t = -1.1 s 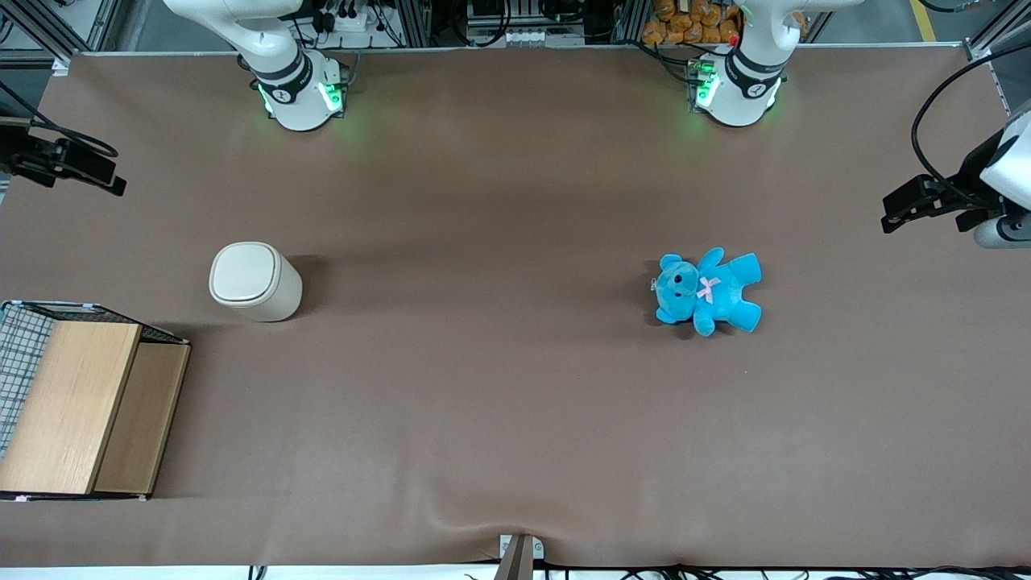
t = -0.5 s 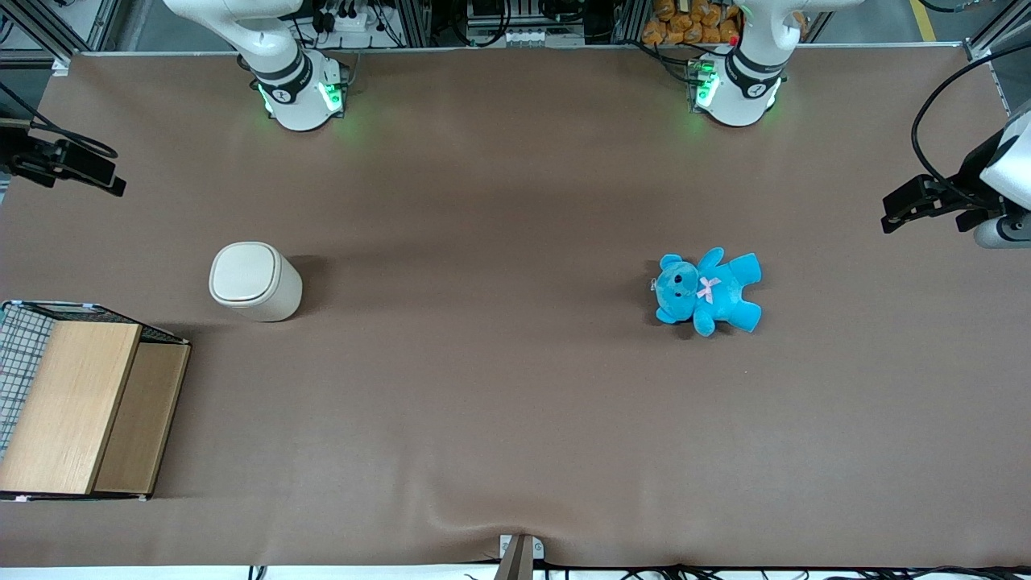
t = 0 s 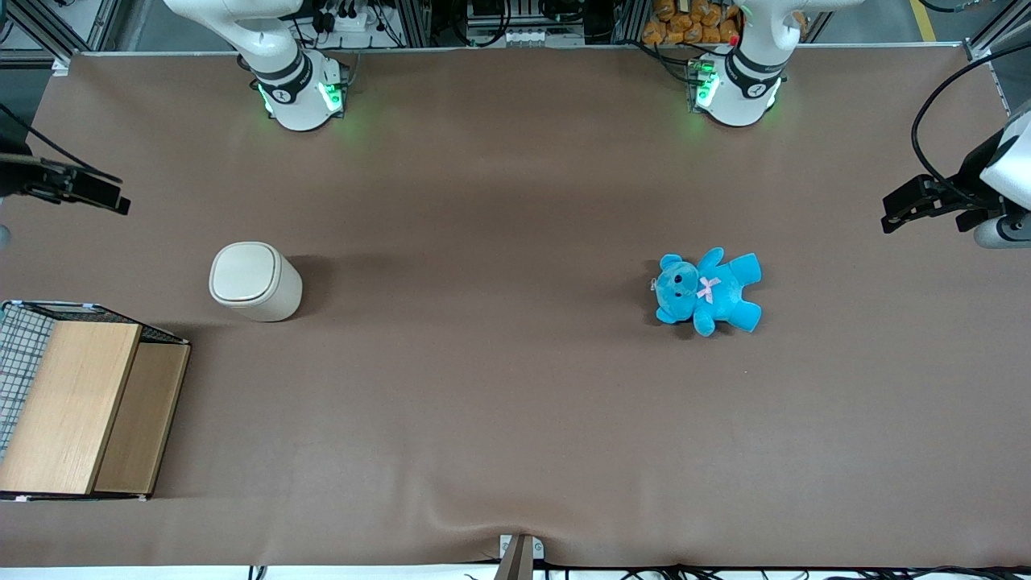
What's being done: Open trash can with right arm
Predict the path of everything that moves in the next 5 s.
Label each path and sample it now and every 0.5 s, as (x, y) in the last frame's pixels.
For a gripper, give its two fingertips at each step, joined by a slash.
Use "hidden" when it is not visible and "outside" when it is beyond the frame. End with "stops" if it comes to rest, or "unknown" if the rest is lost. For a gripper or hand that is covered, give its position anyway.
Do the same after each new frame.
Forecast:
gripper: (67, 199)/(127, 209) (116, 220)/(147, 226) (180, 236)/(180, 236) (220, 252)/(220, 252) (228, 259)/(228, 259) (227, 260)/(227, 260) (181, 261)/(182, 261) (94, 251)/(128, 254) (37, 217)/(100, 221) (15, 169)/(81, 173) (18, 167)/(83, 173)

